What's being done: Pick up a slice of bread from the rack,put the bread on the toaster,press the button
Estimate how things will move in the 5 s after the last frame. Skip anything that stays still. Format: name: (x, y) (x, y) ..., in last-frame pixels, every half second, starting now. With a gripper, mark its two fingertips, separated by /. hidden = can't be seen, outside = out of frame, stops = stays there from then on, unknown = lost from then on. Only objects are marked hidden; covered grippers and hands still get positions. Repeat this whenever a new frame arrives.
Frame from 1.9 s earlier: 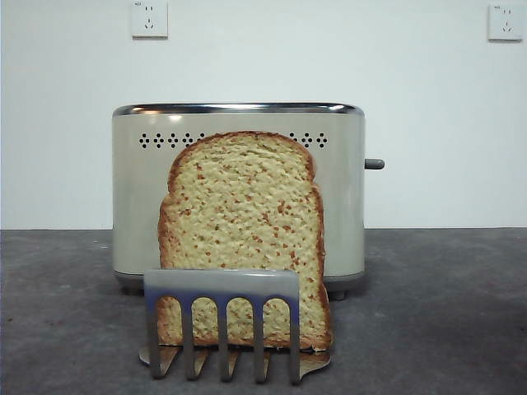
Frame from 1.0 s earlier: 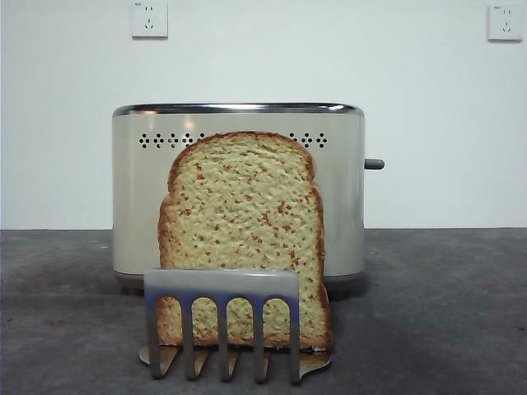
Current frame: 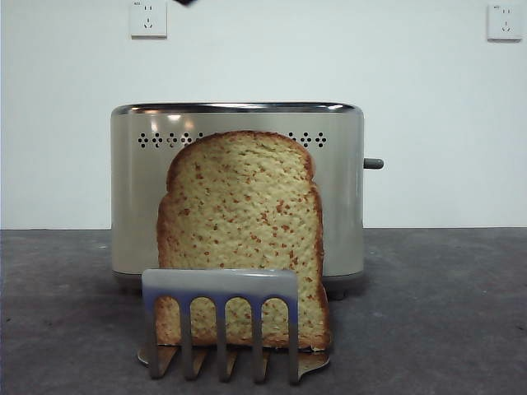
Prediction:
slice of bread: (245, 243) (245, 243) (245, 243) (245, 243) (249, 158) (262, 0) (240, 3) (238, 27) (239, 80) (240, 121) (237, 126)
left gripper: (186, 3)/(189, 0) (231, 64)/(224, 45) (244, 124)/(240, 111) (245, 187)/(242, 167) (240, 103)/(240, 97) outside outside outside outside (240, 92)/(240, 89) outside

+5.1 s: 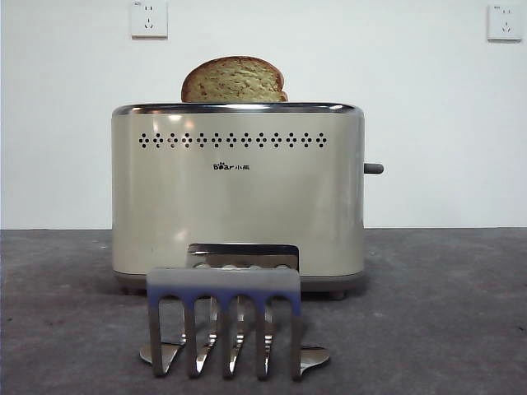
slice of bread: (236, 126) (236, 126) (236, 126) (236, 131) (235, 130) (235, 130) (235, 131) (235, 153) (236, 169) stops
grey toaster lever: (374, 169) (374, 169) (374, 169) (374, 173) (374, 172) (374, 172) (374, 173) (373, 198) (373, 215) stops
right gripper: outside (400, 77)/(403, 80) (374, 133)/(375, 136) (373, 166)/(376, 170) (391, 183)/(394, 186) (378, 154)/(381, 158) (371, 158)/(374, 163) (368, 187)/(372, 191) (365, 203)/(368, 207) stops

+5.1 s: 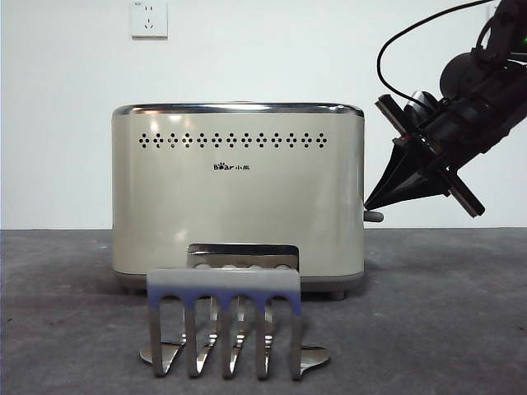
slice of bread: (236, 171) (236, 121) stops
grey toaster lever: (373, 217) (374, 165) stops
right gripper: (365, 205)/(368, 209) (399, 97)/(403, 100) outside outside outside outside outside outside outside outside outside

